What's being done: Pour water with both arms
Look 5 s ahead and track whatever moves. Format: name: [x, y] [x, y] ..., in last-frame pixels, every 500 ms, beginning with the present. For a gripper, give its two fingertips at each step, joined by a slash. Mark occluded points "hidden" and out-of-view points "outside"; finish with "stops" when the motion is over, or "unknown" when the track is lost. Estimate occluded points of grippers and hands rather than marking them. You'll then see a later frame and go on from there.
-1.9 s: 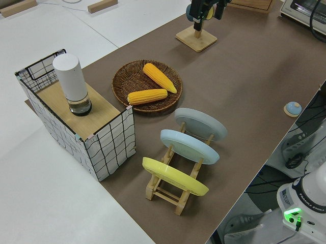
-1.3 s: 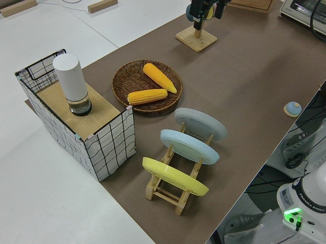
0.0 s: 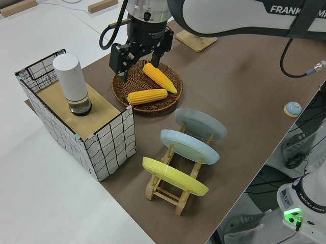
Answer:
clear bottle with white sleeve: [73, 84] [73, 84] [73, 84] [73, 84] [72, 84] [72, 84] [71, 83] [72, 75] [72, 64] [110, 52] [148, 41]
left gripper: [124, 81]/[154, 67] [97, 88]/[128, 72] [70, 94]/[101, 77] [61, 94]/[92, 76] [57, 95]/[87, 75] [56, 95]/[85, 77] [59, 94]/[82, 79] [60, 87]/[82, 73] [60, 76]/[83, 62] [100, 65]/[120, 51] [140, 53]/[157, 41]

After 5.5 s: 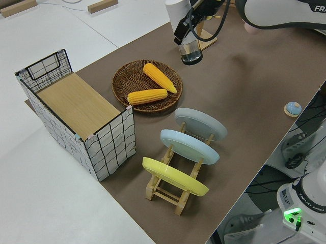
clear bottle with white sleeve: [184, 30] [199, 40] [214, 49] [219, 50] [225, 51] [231, 52] [241, 56] [251, 60] [254, 64] [255, 66] [255, 66]
pink mug: [254, 22] [243, 47] [231, 72] [230, 73] [228, 74] stops
left gripper: [177, 42]/[192, 30] [192, 51]/[207, 39] [207, 60]/[222, 48] [213, 60]/[227, 49] [218, 61]/[233, 50] [224, 61]/[238, 51] [234, 65]/[247, 54] [243, 68]/[256, 57] [247, 71]/[259, 60] [248, 73]/[260, 62] [248, 74]/[261, 63]
right gripper: [261, 19]/[265, 20] [250, 44]/[253, 46] [238, 70]/[242, 71] outside outside outside outside outside outside outside outside

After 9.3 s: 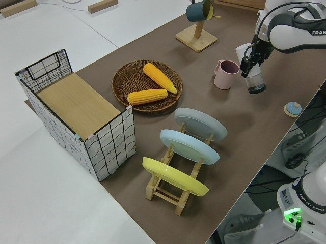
clear bottle with white sleeve: [251, 68] [223, 55] [196, 41] [166, 21] [131, 34] [95, 50] [74, 66] [71, 78] [73, 85] [74, 87] [75, 89]
left gripper: [244, 76]/[257, 66] [216, 64]/[231, 53] [189, 52]/[205, 40] [157, 29]/[175, 18] [121, 44]/[140, 31] [84, 60]/[105, 47] [62, 78]/[85, 64] [58, 91]/[82, 76] [60, 98]/[84, 83] [60, 101]/[87, 84] [65, 101]/[95, 82]

